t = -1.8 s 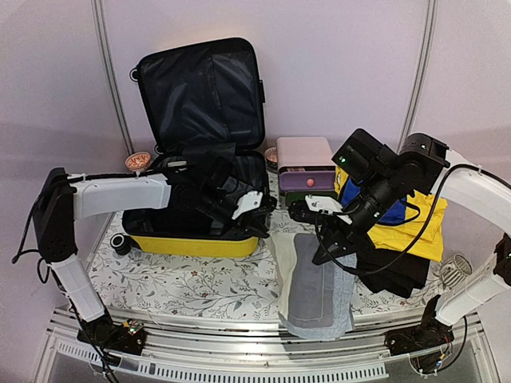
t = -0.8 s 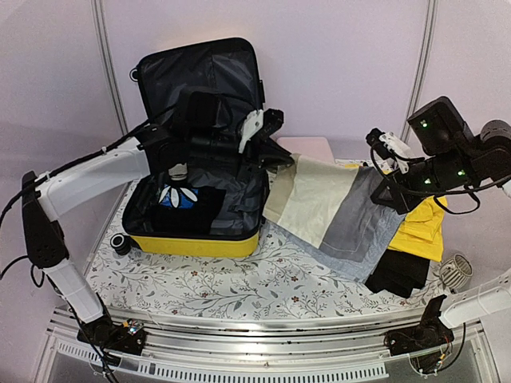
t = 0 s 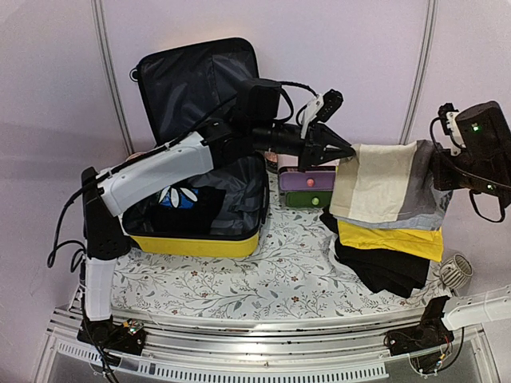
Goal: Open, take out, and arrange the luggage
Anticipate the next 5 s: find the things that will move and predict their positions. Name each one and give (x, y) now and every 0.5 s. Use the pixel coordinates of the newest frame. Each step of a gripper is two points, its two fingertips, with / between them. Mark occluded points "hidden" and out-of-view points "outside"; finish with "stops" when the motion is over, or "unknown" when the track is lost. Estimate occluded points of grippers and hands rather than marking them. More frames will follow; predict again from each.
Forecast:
cream and grey striped cloth: (389, 185) (386, 191) (386, 192) (385, 193) stops
black T-shirt with blue flower print: (186, 211) (186, 211) (186, 211) (186, 211) (186, 211) (186, 211) (186, 211) (186, 211) (185, 202) (187, 187) (194, 162)
robot's left gripper: (353, 152)/(353, 152) (355, 151)/(355, 151) (347, 154)/(356, 167) (328, 118)/(349, 140) (259, 112)/(283, 121) (178, 161)/(204, 158) (155, 185)/(172, 181) (159, 198)/(174, 195) (169, 184)/(170, 184) (174, 159)/(175, 159) (177, 139)/(178, 138)
robot's right gripper: (430, 163)/(433, 163) (423, 172)/(425, 171) (412, 169)/(439, 164) (415, 130)/(441, 127) (363, 140)/(363, 141) (376, 182)/(376, 183) (387, 140)/(394, 146) (382, 143)/(389, 149) (376, 144)/(381, 150) (322, 154)/(328, 155) (262, 180)/(274, 173)

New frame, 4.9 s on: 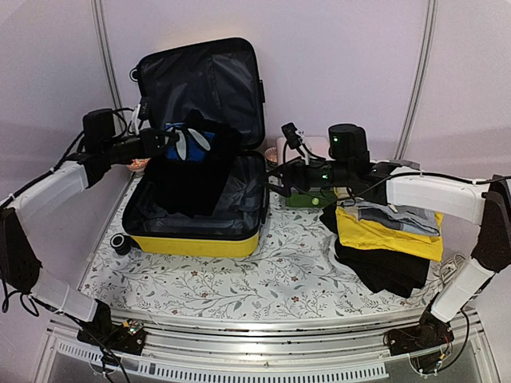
black T-shirt with blue flower print: (192, 164) (212, 154) (242, 145) (310, 149) (357, 156) (366, 169) (374, 181) (382, 193) (383, 195) (383, 195) (388, 200)
robot's left gripper: (178, 137)/(178, 137) (178, 116)/(178, 116) (204, 108)/(204, 108) (292, 108)/(292, 109) (353, 118)/(353, 118) (370, 138)/(384, 154) (358, 134)/(379, 148) (338, 113)/(363, 125) (290, 109)/(319, 121) (246, 132)/(274, 140) (232, 132)/(260, 137)
robot's right gripper: (259, 180)/(273, 172) (251, 161)/(266, 145) (289, 139)/(290, 136) (345, 161)/(346, 160) (378, 177)/(379, 176) (409, 193)/(410, 194) (421, 203)/(422, 204) (422, 161)/(442, 175) (397, 128)/(420, 131) (351, 141)/(352, 141) (390, 183)/(391, 183)

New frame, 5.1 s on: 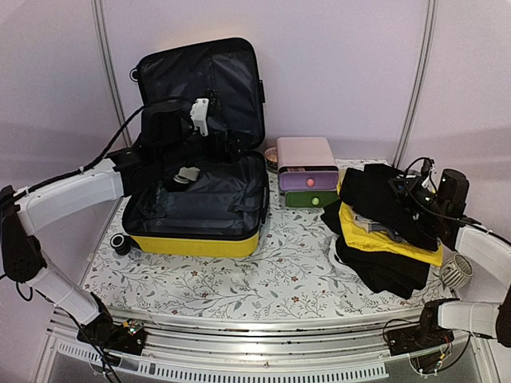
cream and grey striped cloth: (389, 207) (389, 207) (389, 207) (389, 207) (389, 207) (389, 207) (395, 207) (410, 205) (419, 204) stops
black T-shirt with blue flower print: (390, 201) (388, 200) (388, 202) (389, 203) (389, 203) (389, 202) (395, 201) (409, 198) (417, 196) (422, 196) (422, 196)
yellow garment: (391, 219) (391, 219) (391, 219) (391, 219) (391, 219) (392, 219) (398, 218) (413, 215) (420, 214) stops
plain black garment: (382, 254) (382, 254) (382, 254) (382, 254) (382, 254) (382, 254) (390, 253) (407, 249) (415, 247) stops
white plastic basket: (375, 249) (375, 249) (375, 249) (375, 249) (375, 249) (375, 249) (383, 249) (401, 250) (410, 250) stops
robot's left gripper: (224, 134)/(251, 137) (191, 147)/(218, 144) (179, 162)/(205, 158) (187, 167)/(211, 161) (193, 171)/(217, 166) (191, 171)/(215, 167) (194, 171)/(217, 166) (195, 173)/(218, 168) (194, 173)/(217, 168) (184, 174)/(209, 170) (176, 172)/(201, 167)
robot's right gripper: (392, 181)/(392, 181) (365, 144)/(366, 145) (376, 188)/(376, 188) (351, 138)/(361, 139) (271, 176)/(284, 174) (289, 208)/(299, 209) (313, 238)/(313, 238) (346, 231)/(346, 232) (352, 218)/(358, 219) (313, 198)/(326, 200) (310, 197)/(324, 199)

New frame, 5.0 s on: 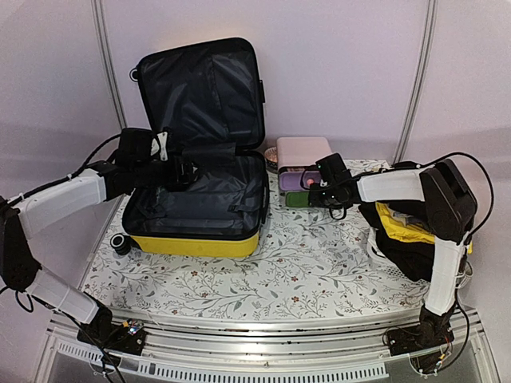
robot's right gripper: (311, 197)/(324, 199) (313, 196)/(323, 197) (308, 195)/(321, 197) (314, 202)/(328, 204) (311, 200)/(326, 202) (312, 197)/(325, 199) (314, 201)/(323, 202) (316, 214)/(323, 214) (313, 202)/(328, 204) (310, 196)/(323, 199) (315, 196)/(321, 197)

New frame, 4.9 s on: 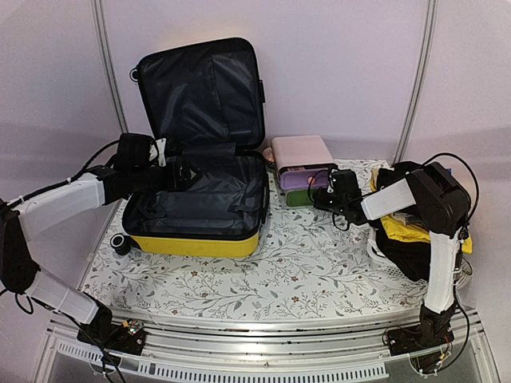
green drawer: (311, 192) (312, 193) (313, 195) (313, 195) (313, 195) (315, 199) (317, 203) (319, 207) stops
robot's left gripper: (175, 179)/(200, 174) (175, 179)/(200, 174) (175, 180)/(200, 175) (175, 180)/(200, 175) (176, 179)/(200, 174) (175, 179)/(200, 174) (174, 182)/(199, 177) (162, 181)/(186, 173) (167, 189)/(182, 170) (169, 188)/(179, 167) (176, 175)/(180, 163)
robot's right gripper: (315, 195)/(321, 197) (317, 197)/(322, 198) (319, 206)/(332, 209) (311, 196)/(325, 200) (315, 200)/(323, 202) (317, 202)/(323, 204) (319, 217)/(325, 219) (312, 211)/(331, 215) (312, 203)/(331, 207) stops

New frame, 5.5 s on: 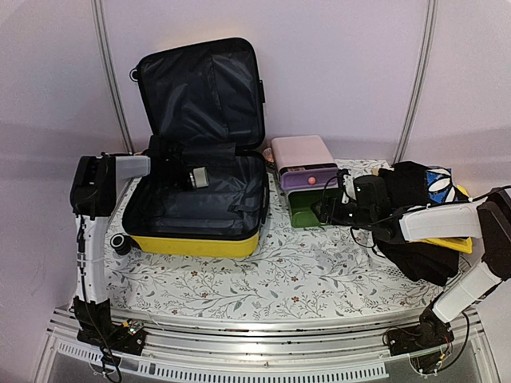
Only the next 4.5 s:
small pale jar: (199, 178) (204, 176) (211, 179) stops
black square case: (180, 182) (184, 180) (177, 180) (211, 177) (248, 190) (271, 204) (274, 208) (275, 209) (277, 209) (294, 181)
robot's left gripper: (176, 180)/(186, 166) (177, 178)/(179, 176) (168, 177)/(171, 173) (211, 159)/(212, 157) (254, 177)/(254, 174) (274, 194)/(275, 189) (276, 197)/(276, 193) (275, 201)/(276, 196) (257, 205)/(265, 179) (210, 177)/(233, 169)
robot's right gripper: (312, 206)/(331, 208) (313, 208)/(332, 210) (311, 206)/(329, 208) (303, 193)/(315, 191) (302, 215)/(319, 175) (289, 230)/(297, 197) (281, 223)/(283, 205) (277, 219)/(278, 213) (281, 219)/(282, 213) (301, 180)/(306, 176)

